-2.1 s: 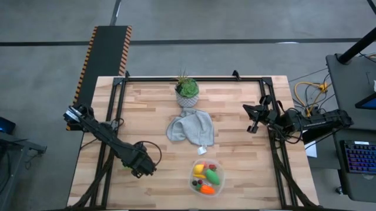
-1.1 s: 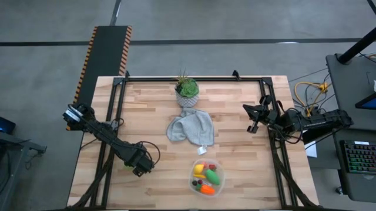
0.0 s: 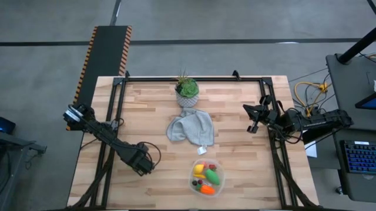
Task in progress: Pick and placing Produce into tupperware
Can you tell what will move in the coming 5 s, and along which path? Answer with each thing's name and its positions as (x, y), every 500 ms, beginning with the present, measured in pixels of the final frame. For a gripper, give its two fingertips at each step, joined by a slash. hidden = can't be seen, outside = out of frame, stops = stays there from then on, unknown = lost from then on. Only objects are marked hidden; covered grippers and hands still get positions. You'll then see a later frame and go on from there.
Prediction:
light green toy fruit: hidden hidden (184, 158) (199, 168) (205, 173) (205, 176) (205, 179) stops
robot's left gripper: (133, 160)/(138, 166) (152, 153)/(156, 159) (189, 152)/(191, 159) (203, 167)/(203, 176) (209, 167)/(209, 176) (209, 174)/(208, 182) (209, 174)/(207, 187) (205, 145)/(206, 155) (173, 144)/(173, 144) (147, 112)/(147, 112) (130, 113)/(130, 113)
robot's right gripper: (243, 105)/(243, 105) (243, 105)/(243, 105) (243, 105)/(243, 105) (243, 105)/(243, 105) (243, 105)/(243, 105) (243, 105)/(243, 105) (243, 105)/(243, 105) (243, 105)/(243, 105) (240, 108)/(240, 108) (239, 109)/(239, 109) (237, 111)/(237, 111)

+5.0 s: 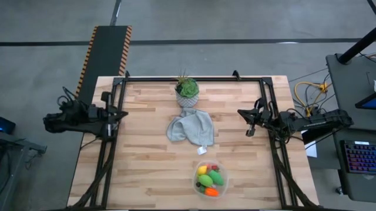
robot's left gripper: (130, 113)/(130, 113) (141, 123)/(141, 123) (146, 128)/(146, 128) (148, 125)/(148, 125) (148, 125)/(148, 125) (148, 127)/(148, 127) stops
robot's right gripper: (237, 111)/(237, 111) (237, 111)/(237, 111) (237, 111)/(237, 111) (237, 125)/(237, 125) (235, 126)/(235, 126) (238, 120)/(238, 120) stops

